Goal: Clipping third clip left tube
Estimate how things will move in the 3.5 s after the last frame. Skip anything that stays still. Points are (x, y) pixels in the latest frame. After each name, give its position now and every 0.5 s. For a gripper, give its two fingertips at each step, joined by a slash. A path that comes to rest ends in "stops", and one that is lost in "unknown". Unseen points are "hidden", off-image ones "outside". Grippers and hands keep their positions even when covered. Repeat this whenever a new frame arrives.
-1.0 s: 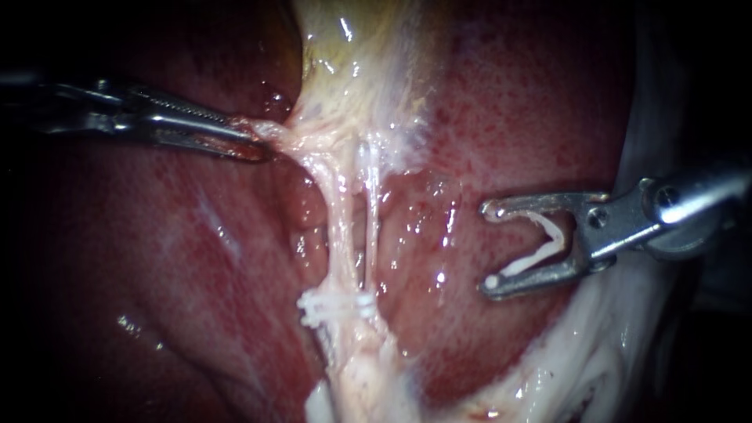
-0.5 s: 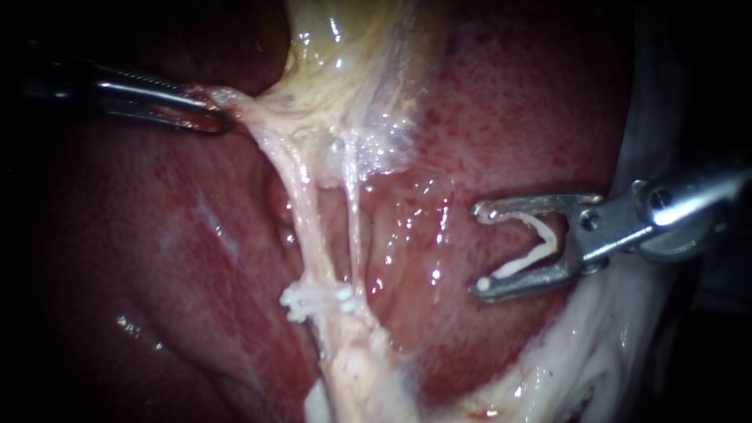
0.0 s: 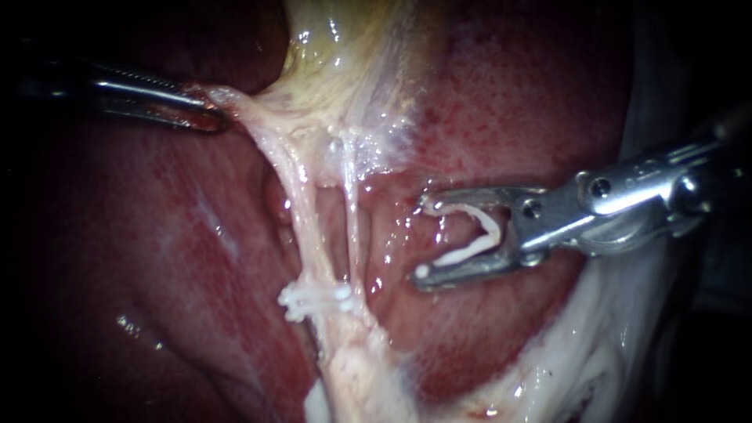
white surgical clip: (461, 236) (384, 247) (327, 247) (297, 242) (278, 241) (283, 249) (286, 247) (276, 234)
right gripper: (421, 201)/(414, 278) (351, 217)/(336, 287) (303, 223)/(276, 283) (279, 216)/(246, 276) (264, 214)/(227, 274) (258, 229)/(233, 282) (250, 230)/(235, 279) (239, 216)/(224, 267)

